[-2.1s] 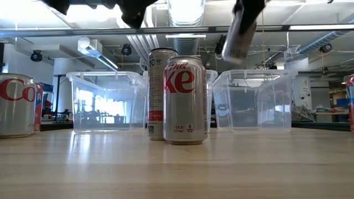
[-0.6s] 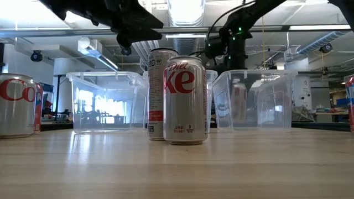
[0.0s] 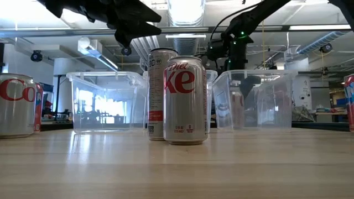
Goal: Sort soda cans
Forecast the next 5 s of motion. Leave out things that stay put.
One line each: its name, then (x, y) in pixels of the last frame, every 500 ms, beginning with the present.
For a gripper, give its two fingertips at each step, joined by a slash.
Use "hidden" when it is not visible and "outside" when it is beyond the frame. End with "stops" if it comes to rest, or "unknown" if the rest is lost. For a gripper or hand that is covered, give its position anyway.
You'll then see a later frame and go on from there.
silver Diet Coke can: (186, 100) (186, 100) (186, 100) (186, 100) (186, 100) (186, 100) (186, 100) (184, 100) (181, 100) (189, 100) (200, 99)
robot's left gripper: (161, 31)/(160, 20) (162, 23)/(160, 12) (157, 12)/outside (155, 6)/outside (154, 9)/outside (154, 8)/outside (154, 8)/outside (153, 6)/outside stops
robot's right gripper: (224, 106)/(240, 107) (225, 72)/(238, 75) (215, 23)/(222, 34) (189, 31)/(194, 43) (175, 36)/(185, 50) (178, 65)/(189, 76) (181, 80)/(190, 89) (175, 83)/(184, 92) (160, 81)/(172, 90) (182, 73)/(187, 85) (196, 57)/(192, 71)

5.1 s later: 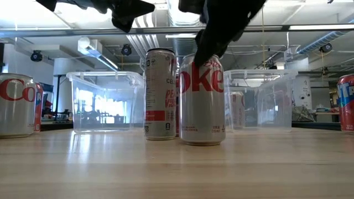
silver Diet Coke can: (202, 99) (207, 67) (211, 35) (234, 59) (257, 83) (256, 97) (255, 108) stops
robot's left gripper: (153, 6)/outside (153, 6)/outside (158, 3)/outside (164, 2)/outside (166, 6)/outside (166, 6)/outside (160, 6)/outside (159, 6)/outside (160, 6)/outside (158, 13)/(153, 1) (157, 14)/(153, 2)
robot's right gripper: (197, 63)/(192, 76) (198, 76)/(192, 85) (208, 16)/(200, 34) (236, 22)/(238, 27) (249, 70)/(251, 72) (251, 92)/(255, 92) (248, 101)/(252, 99) (248, 76)/(252, 78) (289, 68)/(286, 68) (304, 82)/(299, 81) (302, 82)/(298, 83)

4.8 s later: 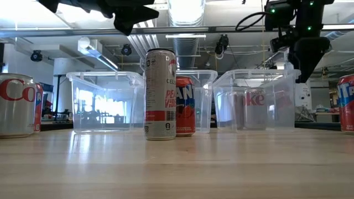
silver Diet Coke can: (14, 106) (14, 106) (14, 106) (14, 106) (14, 106) (19, 106) (30, 106) (56, 105) (57, 105) (57, 106) (64, 105)
robot's left gripper: (157, 13)/(153, 1) (155, 19)/(152, 8) (111, 41)/(114, 34) (55, 47)/(68, 41) (14, 66)/(29, 65) outside/(17, 83) (17, 91)/(36, 92) (44, 94)/(59, 88) (40, 93)/(53, 85) (38, 93)/(50, 85) (49, 102)/(59, 98)
robot's right gripper: (303, 83)/(298, 83) (306, 77)/(301, 79) (282, 43)/(281, 51) (281, 0)/(259, 24) (293, 2)/(261, 26) (298, 0)/(264, 26) outside/(266, 26) outside/(268, 26) outside/(268, 26) outside/(268, 26) (305, 1)/(271, 31)

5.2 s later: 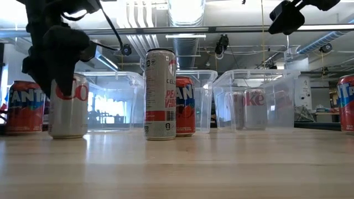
silver Diet Coke can: (69, 105) (77, 105) (81, 104) (81, 104) (82, 104) (82, 65) (129, 15) (197, 5) (244, 23) (263, 54) (251, 94)
robot's left gripper: (55, 102)/(66, 96) (59, 99)/(70, 91) (62, 112)/(69, 109) (74, 105)/(87, 101) (85, 95)/(97, 90) (88, 70)/(95, 59) outside outside outside (261, 53)/(277, 30) (250, 76)/(266, 57)
robot's right gripper: (305, 1)/(271, 31) (306, 3)/(272, 32) (305, 3)/(272, 33) (301, 5)/(271, 34) (301, 5)/(270, 34) outside/(270, 29) (267, 17)/(255, 29) outside/(247, 12) (279, 27)/(265, 36) (310, 23)/(281, 37) (344, 39)/(295, 54)

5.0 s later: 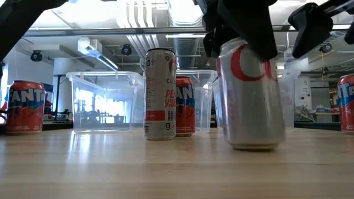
silver Diet Coke can: (251, 94) (247, 95) (247, 95) (245, 96) (240, 70) (233, 16) (239, 44) (242, 73) (243, 90) (244, 104) (244, 107)
robot's left gripper: (250, 76)/(266, 57) (221, 37)/(229, 16) outside outside outside outside outside outside (137, 5)/outside (136, 5)/outside outside
robot's right gripper: (344, 39)/(295, 54) (296, 13)/(260, 35) (246, 37)/(224, 51) (246, 64)/(225, 79) (248, 73)/(227, 84) outside/(226, 0) (243, 33)/(241, 40) (243, 63)/(236, 68) (242, 81)/(234, 86) (243, 95)/(234, 99) (241, 92)/(233, 97)

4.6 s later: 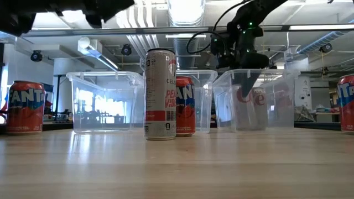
robot's left gripper: (134, 0)/outside outside outside (64, 32)/(55, 2) outside outside outside outside outside (17, 47)/outside (108, 75)/(73, 56)
robot's right gripper: (243, 97)/(234, 102) (239, 86)/(232, 91) (239, 54)/(234, 62) (220, 5)/(210, 22) (212, 4)/(205, 21) (205, 1)/(205, 22) (178, 7)/(188, 36) outside/(174, 23) outside/(188, 4) outside/(206, 17) (223, 27)/(228, 57)

